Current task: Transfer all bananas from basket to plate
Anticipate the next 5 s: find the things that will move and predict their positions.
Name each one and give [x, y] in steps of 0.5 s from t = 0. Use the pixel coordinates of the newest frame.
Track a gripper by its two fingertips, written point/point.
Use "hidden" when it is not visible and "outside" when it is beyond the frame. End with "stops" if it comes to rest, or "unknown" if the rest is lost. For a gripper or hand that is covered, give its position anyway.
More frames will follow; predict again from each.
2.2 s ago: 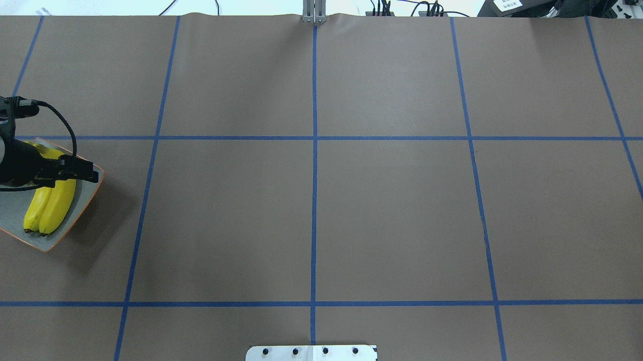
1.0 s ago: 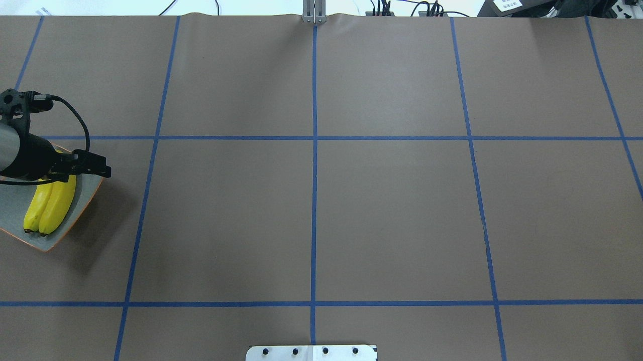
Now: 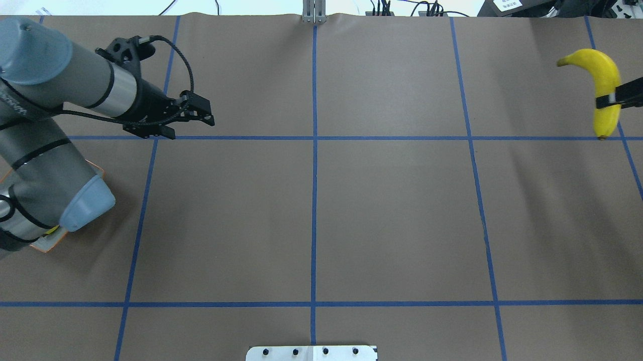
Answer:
yellow banana: [603, 88] [505, 108] [407, 129] [332, 145] [319, 150] [309, 154] [302, 154] [293, 153] [204, 144] [84, 145] [44, 153]
robot's left gripper: [176, 133]/[212, 121] [224, 118]/[260, 101] [259, 117]/[293, 96] [283, 120]/[318, 100] [291, 131]/[327, 111] [295, 135]/[328, 117] [307, 133]/[323, 123] [304, 133]/[320, 123] [218, 121]/[232, 113] [95, 132]/[109, 129] [47, 141]/[64, 140]
robot's right gripper: [592, 104]/[603, 106] [446, 100]/[460, 105] [362, 133]/[377, 138] [316, 161]/[331, 165] [302, 164]/[318, 167] [295, 162]/[312, 165] [294, 161]/[312, 164] [307, 156]/[343, 162] [365, 148]/[397, 156] [387, 146]/[418, 155] [389, 144]/[421, 153]

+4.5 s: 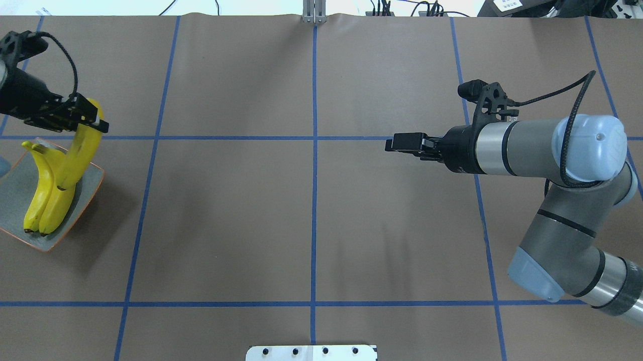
yellow banana: [82, 145] [43, 153] [22, 159] [12, 165] [3, 172] [4, 178] [5, 179] [18, 192] [23, 197] stops
robot's left gripper: [94, 133]/[108, 129] [46, 141]/[63, 140] outside/[18, 145] outside/[6, 161] outside/[17, 180] outside/[18, 185] [0, 181]/[21, 186] outside/[31, 186] [6, 169]/[49, 179] [22, 159]/[66, 169] [38, 153]/[82, 159]
robot's right gripper: [387, 146]/[419, 155] [389, 144]/[421, 153] [390, 145]/[421, 153] [388, 146]/[420, 155] [388, 147]/[420, 155] [389, 147]/[420, 155] [389, 147]/[421, 156] [389, 147]/[421, 156] [391, 146]/[423, 155] [436, 141]/[467, 150] [548, 131]/[582, 139]

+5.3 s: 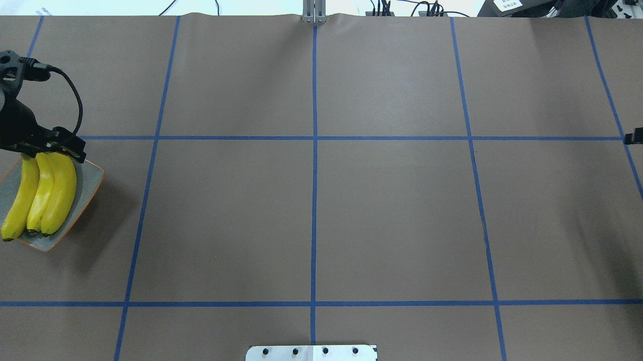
robot's left gripper: [37, 153]/[82, 159] [38, 154]/[83, 159] [39, 154]/[83, 159] [39, 154]/[84, 158] [38, 153]/[83, 158] [38, 153]/[83, 158] [38, 153]/[83, 157] [38, 153]/[83, 157] [38, 153]/[83, 157] [40, 153]/[85, 157] [68, 134]/[113, 135]
robot's right gripper: [626, 141]/outside outside outside outside outside outside outside outside outside outside outside

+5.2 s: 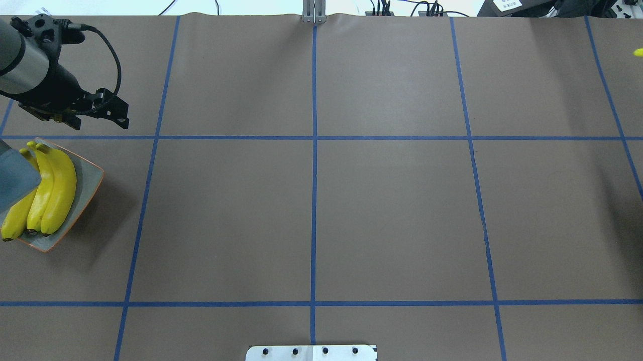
bright greenish-yellow banana: [640, 53] [583, 68] [435, 77] [393, 97] [357, 118] [354, 120] [352, 119] [351, 120] [352, 123] [346, 130] [303, 139]
robot's left gripper: [85, 124]/[129, 123] [136, 106]/[177, 100] [180, 106]/[219, 94] [245, 114]/[285, 101] [311, 101]/[353, 89] [320, 96]/[362, 84] [327, 93]/[368, 80] [339, 99]/[374, 87] [352, 106]/[369, 100] [353, 108]/[369, 101] [301, 123]/[316, 119]
robot's right gripper: outside [560, 67]/[569, 73] [432, 82]/[443, 89] [370, 111]/[382, 118] [355, 123]/[367, 130] [353, 123]/[365, 131] [351, 123]/[363, 131] [349, 122]/[361, 130] [350, 121]/[362, 129] [354, 114]/[382, 133] [385, 121]/[413, 140]

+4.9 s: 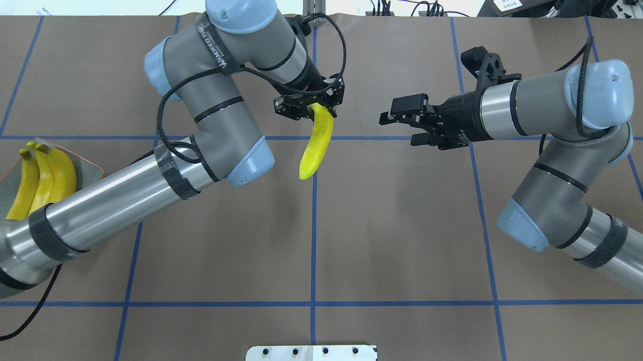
bright greenish-yellow banana: [318, 136] [224, 153] [160, 167] [119, 178] [91, 187] [70, 194] stops
robot's left gripper: [316, 119]/[331, 114] [226, 133]/[243, 132] [154, 152]/[172, 154] [104, 166]/[122, 170] [71, 177]/[90, 181] [61, 178]/[80, 182] [54, 177]/[74, 181] [39, 172]/[87, 182] [45, 163]/[93, 173] [66, 134]/[113, 143] [16, 101]/[62, 112]
robot's right gripper: [380, 121]/[409, 140] [395, 117]/[423, 137] [398, 117]/[425, 136] [398, 118]/[425, 137] [398, 117]/[425, 136] [398, 117]/[424, 135] [398, 115]/[424, 134] [397, 115]/[423, 134] [406, 109]/[431, 129] [481, 89]/[507, 107] [554, 78]/[585, 90]

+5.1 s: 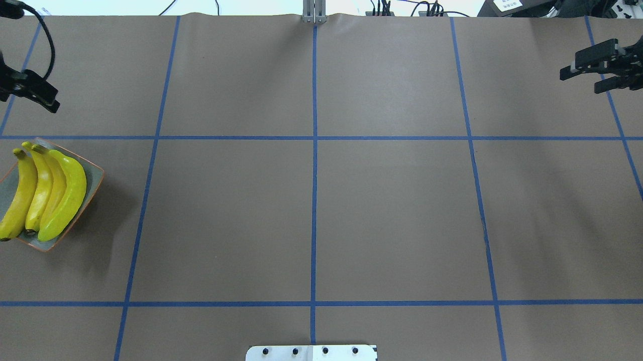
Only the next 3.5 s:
robot's left gripper: [8, 98]/[54, 109] outside outside outside outside outside stops
robot's right gripper: [561, 77]/[592, 89] [639, 76]/outside outside outside outside outside outside outside

